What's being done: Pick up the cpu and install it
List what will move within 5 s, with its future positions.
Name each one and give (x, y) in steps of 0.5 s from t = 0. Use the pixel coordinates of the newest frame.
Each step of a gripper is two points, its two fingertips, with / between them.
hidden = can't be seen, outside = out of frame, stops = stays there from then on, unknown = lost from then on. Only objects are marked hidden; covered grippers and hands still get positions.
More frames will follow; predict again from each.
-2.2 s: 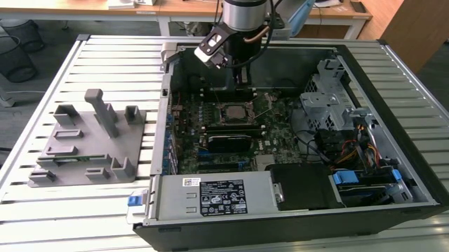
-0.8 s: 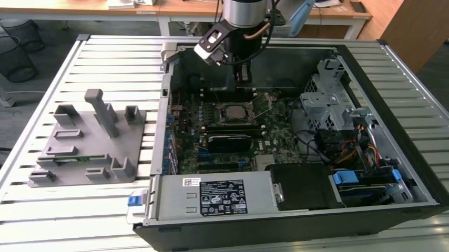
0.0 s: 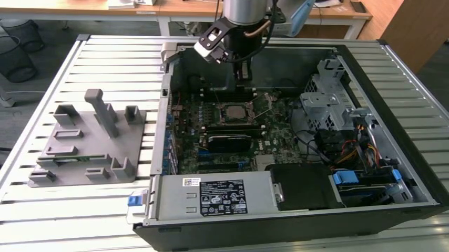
gripper: (239, 96)/(239, 95) (239, 94)/(239, 94) (240, 94)/(240, 94) (241, 94)/(241, 93) (243, 93)/(243, 93) (244, 93)/(244, 93) (245, 93)/(245, 93) (246, 93)/(246, 93) stops

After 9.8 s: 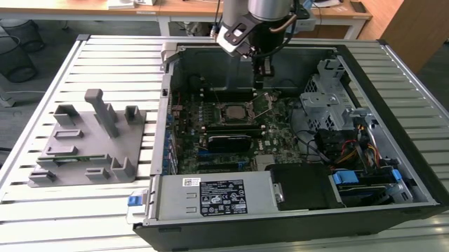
gripper: (257, 92)/(257, 91) (258, 91)/(258, 91) (260, 91)/(260, 91) (263, 91)/(263, 91) (264, 91)/(264, 91) stops

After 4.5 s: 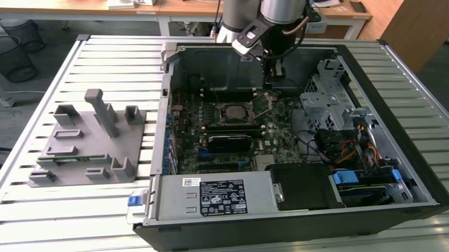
gripper: (266, 93)/(266, 92) (267, 93)/(267, 92) (269, 93)/(269, 93) (271, 94)/(271, 94) (272, 96)/(272, 96) (273, 97)/(273, 97) (274, 98)/(274, 98) stops

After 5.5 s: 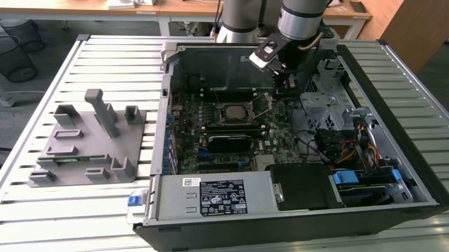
gripper: (276, 102)/(276, 101) (275, 103)/(275, 103) (275, 104)/(275, 104) (273, 104)/(273, 104) (270, 104)/(270, 104) (269, 104)/(269, 104) (269, 104)/(269, 104) (267, 104)/(267, 104) stops

